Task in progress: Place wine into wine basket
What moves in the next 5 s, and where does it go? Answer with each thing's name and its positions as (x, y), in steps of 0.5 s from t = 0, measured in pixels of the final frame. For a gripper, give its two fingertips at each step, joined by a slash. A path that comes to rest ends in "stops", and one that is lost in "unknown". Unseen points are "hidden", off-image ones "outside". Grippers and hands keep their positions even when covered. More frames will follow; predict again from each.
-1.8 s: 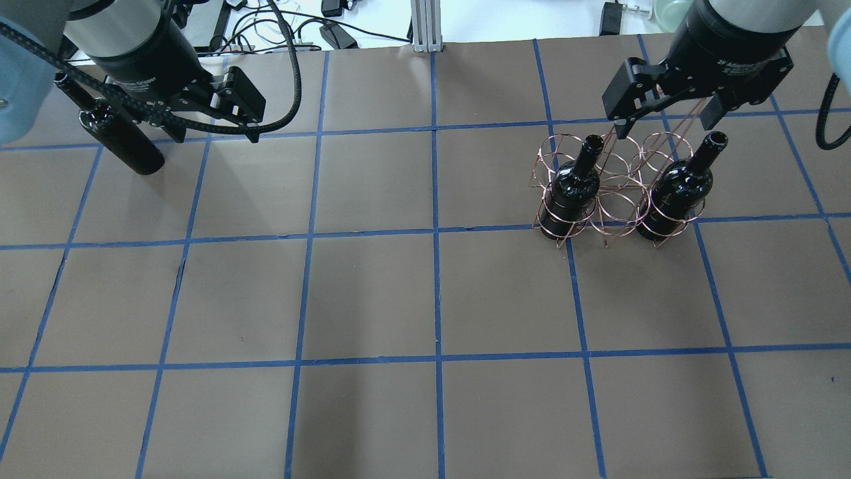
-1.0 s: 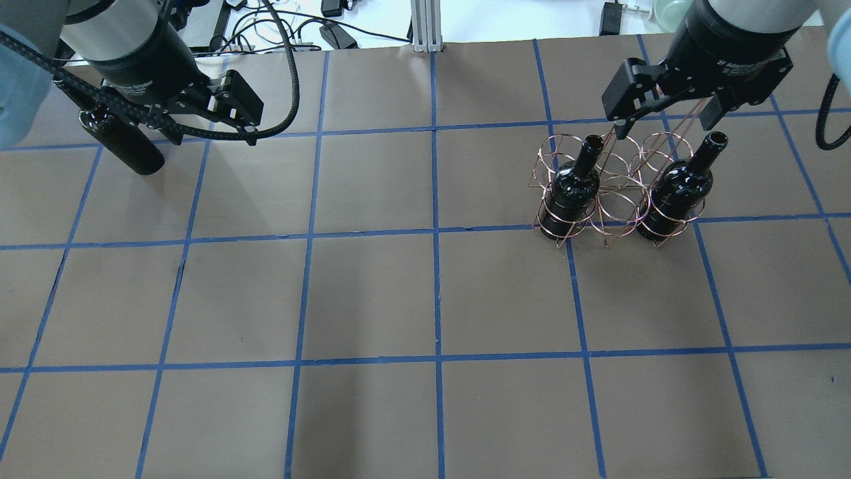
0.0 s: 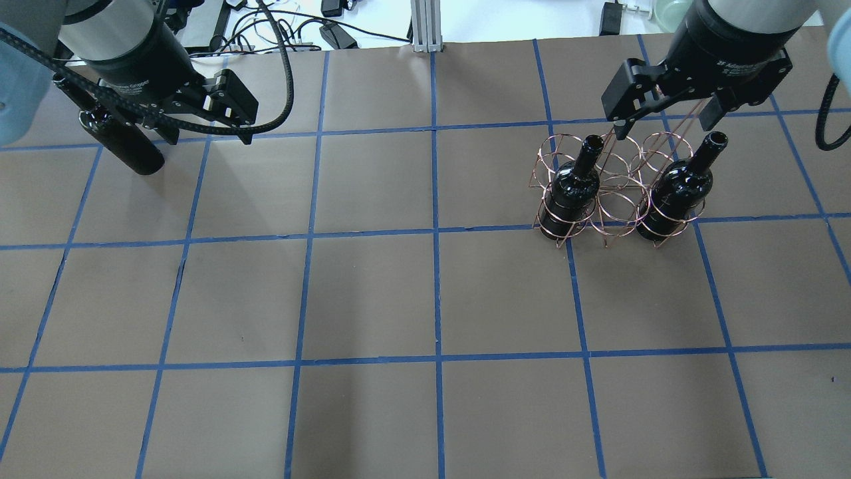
dark wine bottle: (116, 132) (116, 132) (116, 132) (116, 132) (116, 132) (116, 132) (116, 132) (116, 132) (114, 132) (115, 131) (168, 130)
robot's left gripper: (176, 138)/(243, 137) (116, 119)/(181, 114) (44, 97)/(105, 94) (22, 90)/(77, 89) (27, 93)/(78, 93) (39, 92)/(85, 91) (48, 91)/(92, 89) (54, 91)/(95, 89) (72, 94)/(89, 93) (73, 92)/(89, 92) (111, 86)/(128, 85)

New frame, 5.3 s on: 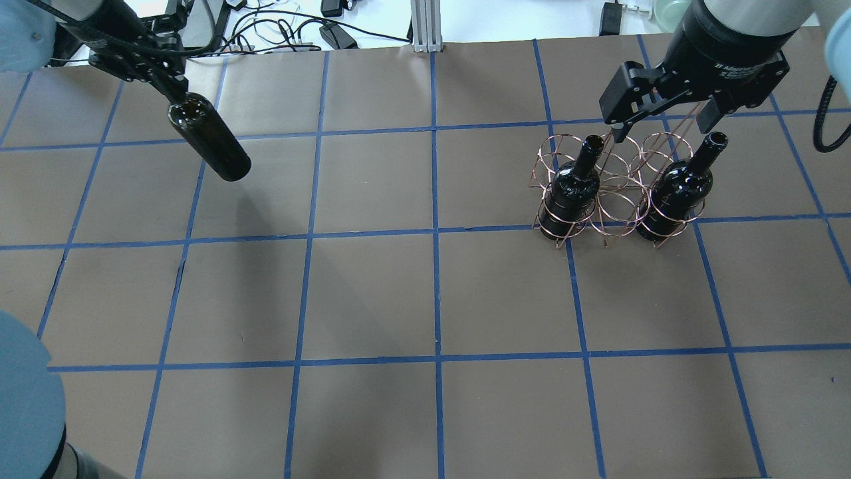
dark wine bottle: (203, 130) (280, 163) (322, 188) (351, 210) (356, 219) (360, 226) stops
robot's left gripper: (166, 89)/(184, 87) (245, 120)/(264, 116) (297, 156)/(317, 153) (328, 177)/(348, 174) (333, 189)/(353, 186) (337, 193)/(357, 190) (333, 195)/(363, 190) (307, 178)/(367, 168) (230, 117)/(295, 102) (128, 105)/(186, 86) (102, 120)/(160, 100)
robot's right gripper: (619, 135)/(700, 126) (620, 134)/(701, 126) (622, 134)/(702, 126) (622, 135)/(703, 126) (622, 135)/(702, 126) (621, 135)/(702, 126) (618, 134)/(698, 126) (612, 130)/(693, 124) (538, 149)/(616, 148) (416, 160)/(487, 166) (329, 166)/(393, 177)

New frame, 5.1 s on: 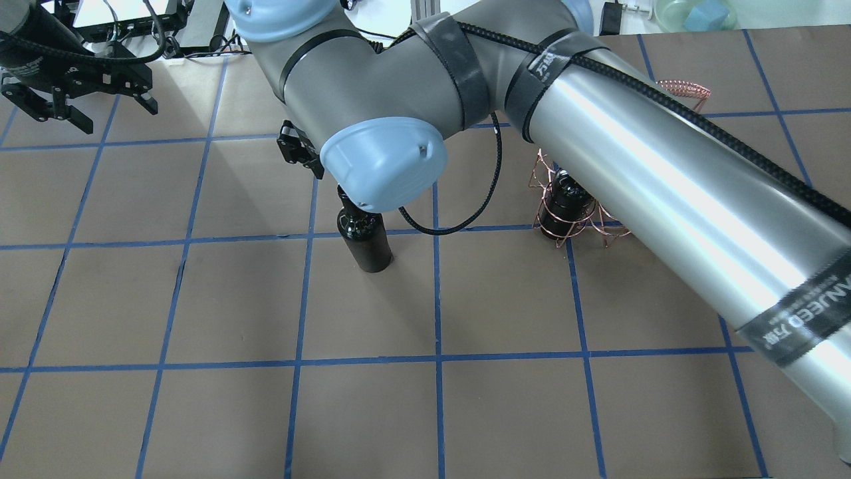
dark wine bottle: (363, 230) (363, 230) (363, 230) (363, 230) (363, 230) (364, 228) (365, 223) (466, 217) (579, 211) (654, 196) (666, 174)
robot's left gripper: (96, 126)/(155, 108) (79, 148)/(143, 134) (78, 154)/(142, 141) (79, 155)/(143, 142) (81, 159)/(144, 146) (84, 164)/(147, 151) (84, 165)/(147, 152) (89, 164)/(152, 150) (89, 155)/(154, 142) (126, 142)/(192, 135) (165, 138)/(231, 133)
robot's right gripper: (328, 170)/(390, 181) (332, 189)/(389, 199) (335, 194)/(390, 203) (337, 196)/(384, 204) (345, 199)/(376, 205) (347, 203)/(366, 207) (357, 190)/(379, 195) (470, 177)/(496, 180) (615, 168)/(646, 168) (682, 142)/(712, 141) (674, 130)/(702, 129)

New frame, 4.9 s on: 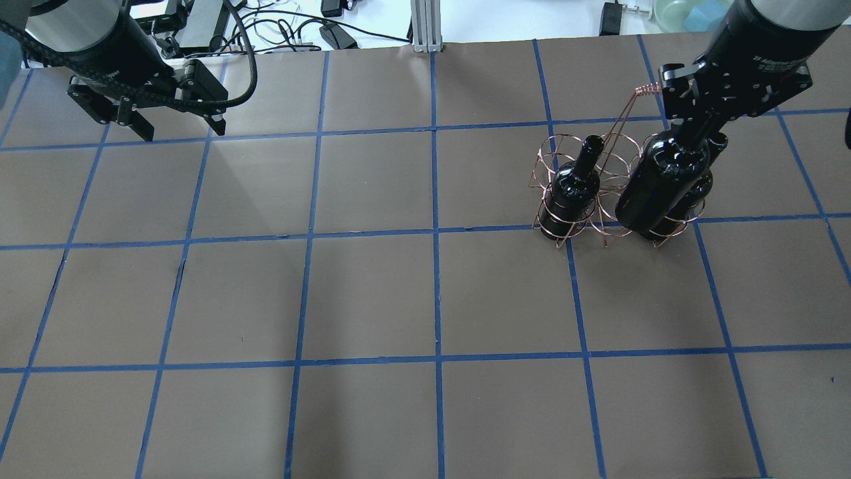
dark wine bottle: (666, 174) (655, 168) (648, 161) (646, 155) (646, 156) (645, 158) (645, 159) (643, 165) (639, 171) (634, 179) (630, 186)
robot's left gripper: (153, 137)/(219, 131) (177, 152)/(242, 147) (176, 163)/(241, 161) stops
robot's right gripper: (679, 130)/(708, 130) (666, 126)/(693, 125) (661, 115)/(686, 113) (660, 114)/(685, 111) (659, 117)/(683, 113) (656, 122)/(681, 118) (658, 121)/(683, 117) (656, 125)/(680, 121) (651, 130)/(674, 126) (645, 139)/(667, 136) (640, 151)/(661, 148)

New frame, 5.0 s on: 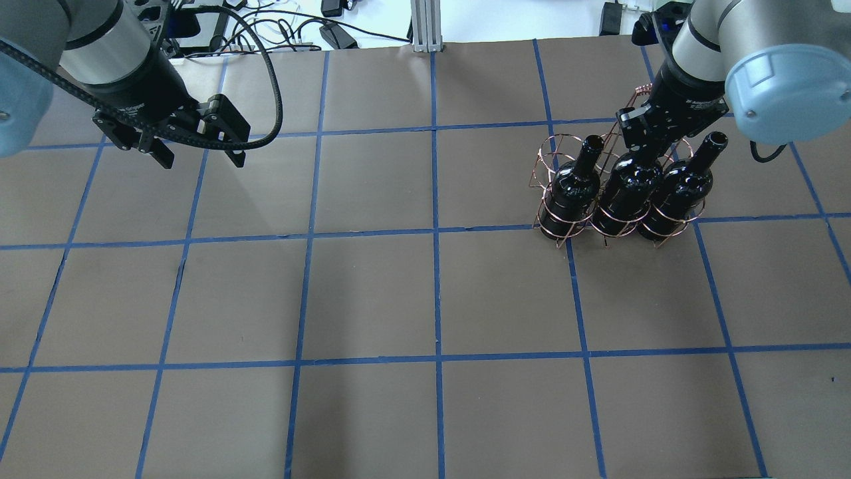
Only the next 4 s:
robot's right gripper: (640, 151)/(661, 148) (637, 159)/(658, 155) (634, 164)/(655, 160) (631, 155)/(665, 150) (638, 125)/(707, 116) (646, 142)/(732, 141) (631, 124)/(721, 132) (625, 113)/(713, 119) (618, 102)/(702, 106)

